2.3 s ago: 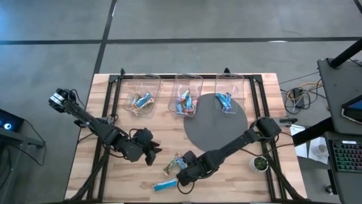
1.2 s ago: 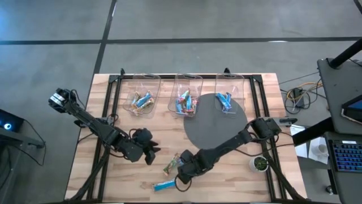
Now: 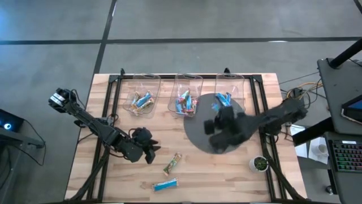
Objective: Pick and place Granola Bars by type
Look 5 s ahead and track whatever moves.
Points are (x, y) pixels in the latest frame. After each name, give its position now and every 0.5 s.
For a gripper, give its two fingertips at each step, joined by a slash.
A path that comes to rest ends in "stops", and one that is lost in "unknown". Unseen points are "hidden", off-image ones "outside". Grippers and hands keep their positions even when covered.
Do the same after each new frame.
blue and brown granola bar: (219, 111) (230, 93) (228, 93) (228, 94) (228, 94) (228, 94) (228, 94) (228, 94) (228, 93) stops
robot's left gripper: (158, 143)/(160, 146) (158, 139)/(161, 142) (160, 133)/(163, 136) (161, 132)/(164, 134) (160, 138)/(163, 141) (159, 143)/(161, 146) (160, 153)/(162, 157) (161, 159)/(163, 162) (170, 164)/(172, 167) (171, 165)/(174, 169) (169, 163)/(172, 166)
robot's right gripper: (216, 118)/(218, 117) (231, 97)/(233, 97) (227, 97)/(232, 96) (198, 116)/(202, 113) (185, 147)/(187, 144) (181, 163)/(183, 159) (175, 161)/(176, 157) (173, 165)/(174, 162) (167, 163)/(167, 159) (174, 154)/(174, 150) (188, 144)/(189, 140)

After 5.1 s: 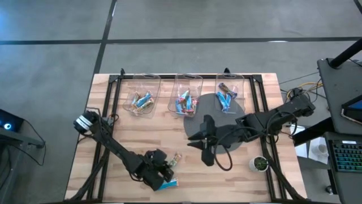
green granola bar: (173, 163) (173, 163) (173, 163) (173, 163) (173, 163) (173, 163) (172, 163) (170, 155) (159, 128) (148, 102) (152, 99)
robot's left gripper: (168, 163)/(172, 166) (171, 164)/(174, 166) (169, 159)/(172, 162) (170, 157)/(175, 161) (170, 158)/(175, 161) (171, 160)/(176, 164) (169, 160)/(174, 164) (169, 159)/(171, 160) (160, 126)/(162, 127) (141, 97)/(143, 98) (145, 92)/(147, 92)
robot's right gripper: (188, 143)/(189, 140) (188, 133)/(189, 129) (188, 130)/(189, 126) (188, 129)/(189, 125) (190, 129)/(192, 125) (190, 129)/(192, 125) (190, 129)/(192, 125) (191, 129)/(192, 125) (193, 126)/(195, 122) (193, 125)/(195, 122) (194, 122)/(196, 119)

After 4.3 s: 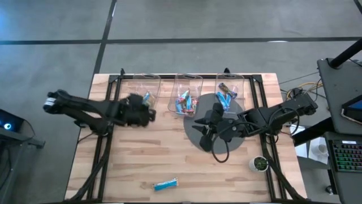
green granola bar: (147, 104) (150, 100) (154, 97) stops
robot's left gripper: (146, 105)/(149, 106) (142, 92)/(144, 93) (144, 91)/(149, 92) (158, 105)/(160, 109) (150, 141)/(150, 147) (151, 167)/(150, 173) (152, 183)/(152, 189) (154, 186)/(155, 192) (157, 184)/(157, 191) stops

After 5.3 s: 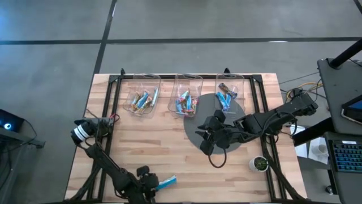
light blue granola bar: (165, 184) (166, 178) (157, 160) (145, 119) (143, 97) (141, 96) (142, 97) stops
robot's left gripper: (157, 185)/(159, 192) (158, 180)/(160, 186) (152, 166)/(153, 167) (142, 128)/(143, 129) (138, 104)/(139, 105) (136, 102)/(137, 103) (136, 100)/(139, 102) (147, 103)/(149, 107) (156, 127)/(155, 131) (150, 121)/(149, 125) (149, 119)/(147, 123)
robot's right gripper: (196, 131)/(198, 128) (197, 131)/(198, 128) (197, 131)/(198, 128) (196, 131)/(198, 128) (196, 131)/(198, 128) (196, 130)/(198, 127) (196, 129)/(198, 127) (188, 130)/(190, 128) (183, 139)/(184, 136) (192, 129)/(192, 126) (210, 118)/(210, 116)

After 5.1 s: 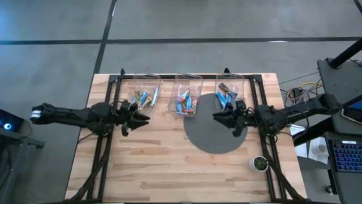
robot's right gripper: (212, 118)/(212, 115) (223, 117)/(222, 115) (226, 119)/(225, 117) (227, 124)/(226, 122) stops

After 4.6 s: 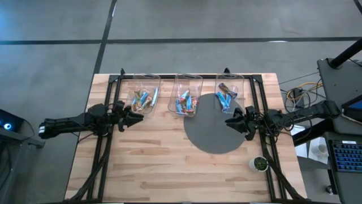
robot's right gripper: (226, 124)/(225, 122) (226, 124)/(225, 122) (228, 122)/(227, 120) (236, 115)/(234, 113) (239, 115)/(238, 112) (231, 119)/(231, 116) (230, 124)/(230, 121) stops

